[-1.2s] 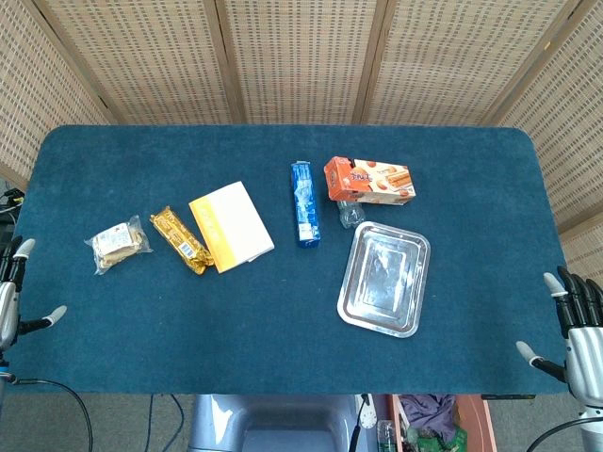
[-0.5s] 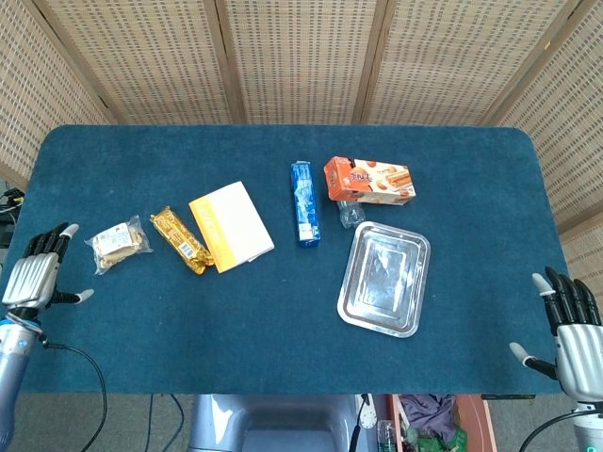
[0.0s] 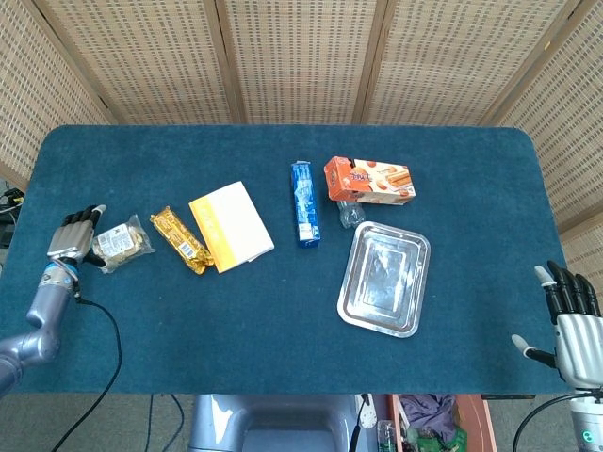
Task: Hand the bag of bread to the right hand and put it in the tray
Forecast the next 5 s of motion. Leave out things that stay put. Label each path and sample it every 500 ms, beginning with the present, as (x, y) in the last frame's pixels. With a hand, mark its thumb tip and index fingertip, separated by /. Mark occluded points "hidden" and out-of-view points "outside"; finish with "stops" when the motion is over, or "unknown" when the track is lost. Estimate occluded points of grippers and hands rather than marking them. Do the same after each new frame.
clear bag of bread: (122, 243) (137, 234) (186, 252) (260, 295) (275, 309) (275, 309) (275, 309) (273, 308) (275, 300) (335, 266) (377, 250)
left robot hand: (104, 265)/(104, 206) (123, 256)/(124, 209) (169, 273)/(179, 231) (241, 308)/(267, 258) (212, 296)/(230, 231) (113, 280)/(101, 208) (73, 296)/(49, 224) (70, 294)/(46, 224) (71, 294)/(48, 224) (78, 297)/(57, 226) (83, 299)/(64, 228)
right robot hand: (514, 336)/(537, 267) (512, 338)/(536, 268) (514, 340)/(539, 269) (518, 340)/(544, 270) (495, 343)/(504, 275) (399, 343)/(381, 300) (282, 331)/(258, 327) (259, 323)/(239, 316) (259, 312)/(242, 302) (321, 278)/(305, 265) (368, 259)/(356, 238)

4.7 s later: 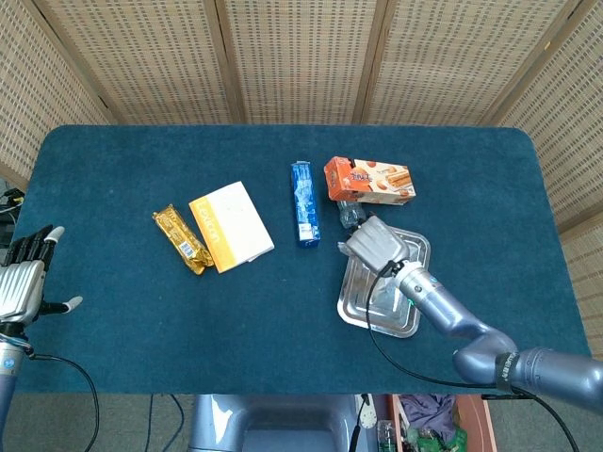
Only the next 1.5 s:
clear bag of bread: (373, 247) (380, 253) (386, 256) (389, 256)
right robot hand: (362, 259)/(346, 245) (372, 258)/(362, 233) (407, 271)/(397, 225) (449, 291)/(435, 224)

